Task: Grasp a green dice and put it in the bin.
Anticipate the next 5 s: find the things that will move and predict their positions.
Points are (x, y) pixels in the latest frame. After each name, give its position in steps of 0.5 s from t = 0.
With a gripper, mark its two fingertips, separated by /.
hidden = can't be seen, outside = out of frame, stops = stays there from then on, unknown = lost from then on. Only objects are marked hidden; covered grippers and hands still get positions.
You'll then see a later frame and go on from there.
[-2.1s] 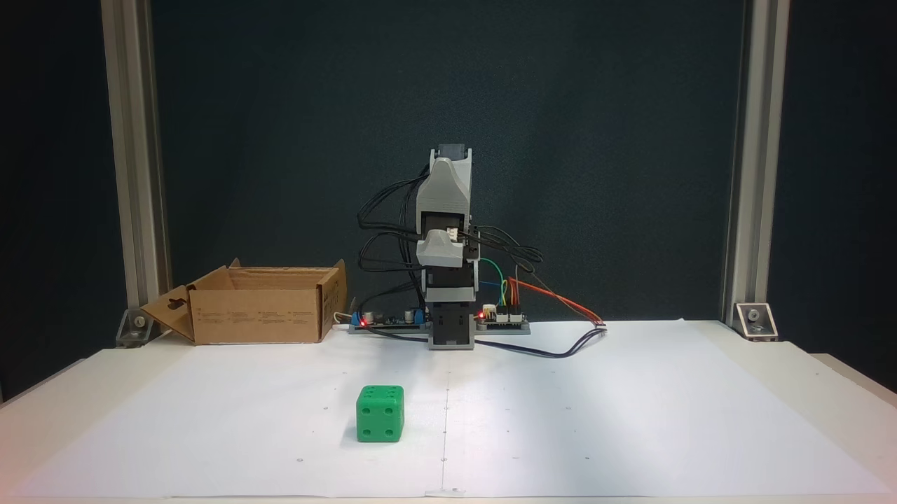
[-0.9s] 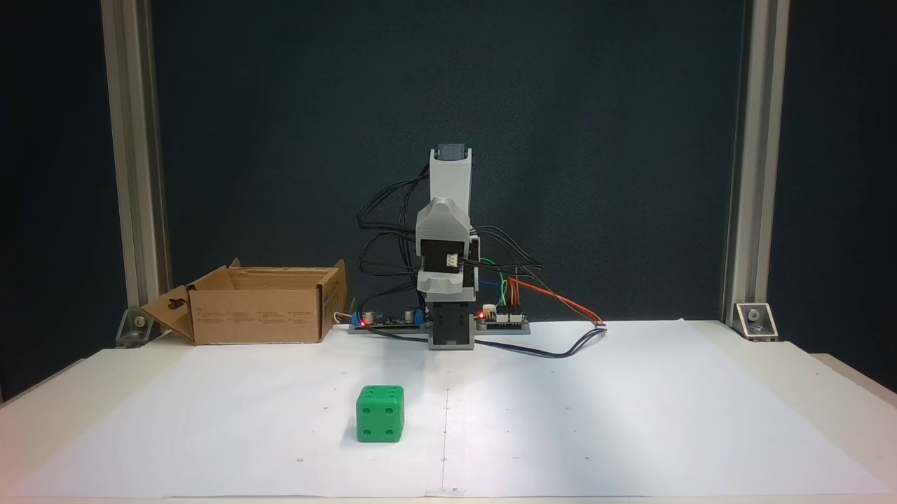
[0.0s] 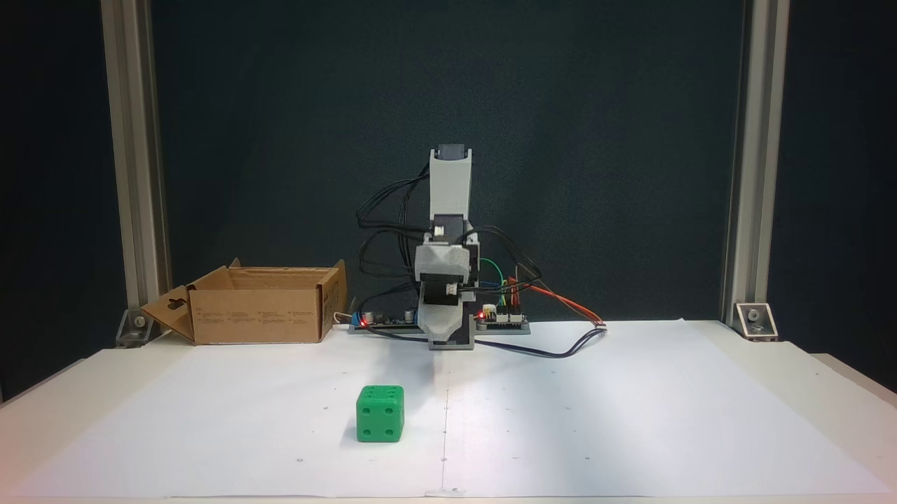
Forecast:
green dice: (380, 414) (380, 414) (380, 414) (380, 414) (380, 414) (380, 414) (380, 414) (380, 414) (380, 414) (381, 413) (366, 387)
grey robot gripper: (439, 258)/(440, 340) (437, 252)/(439, 316) (416, 279)/(426, 294) (397, 262)/(409, 270) (386, 300)/(399, 299) (374, 338)/(389, 329) (369, 354)/(385, 342) (370, 380)/(386, 365) (371, 415)/(386, 394) (373, 433)/(386, 408) (359, 411)/(372, 390)

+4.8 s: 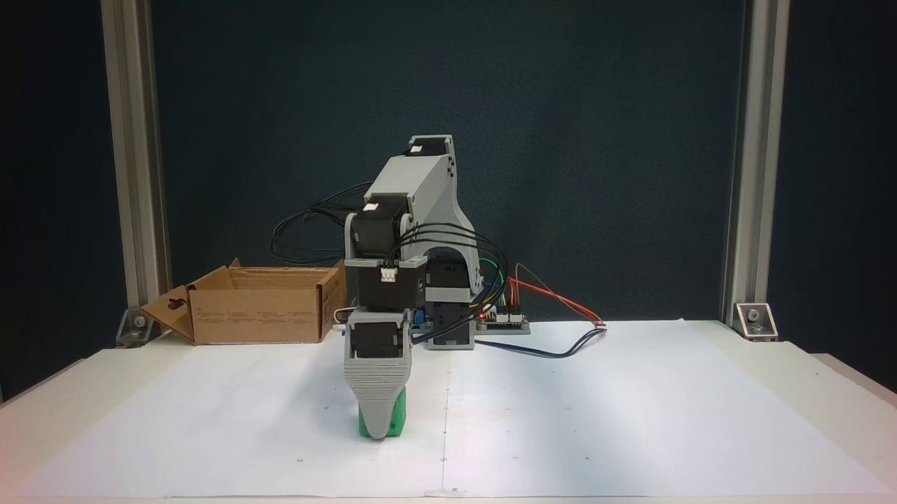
green dice: (383, 410) (341, 352) (299, 294) (256, 237) hidden hidden hidden hidden hidden hidden hidden
grey robot gripper: (378, 438)/(387, 412) (330, 371)/(349, 358) (281, 304)/(312, 304) (233, 237)/(275, 251) (233, 252)/(282, 263) (253, 256)/(303, 270) (352, 213)/(381, 257) (427, 228)/(436, 287) (447, 279)/(448, 344) (443, 245)/(444, 327) (437, 200)/(435, 281)

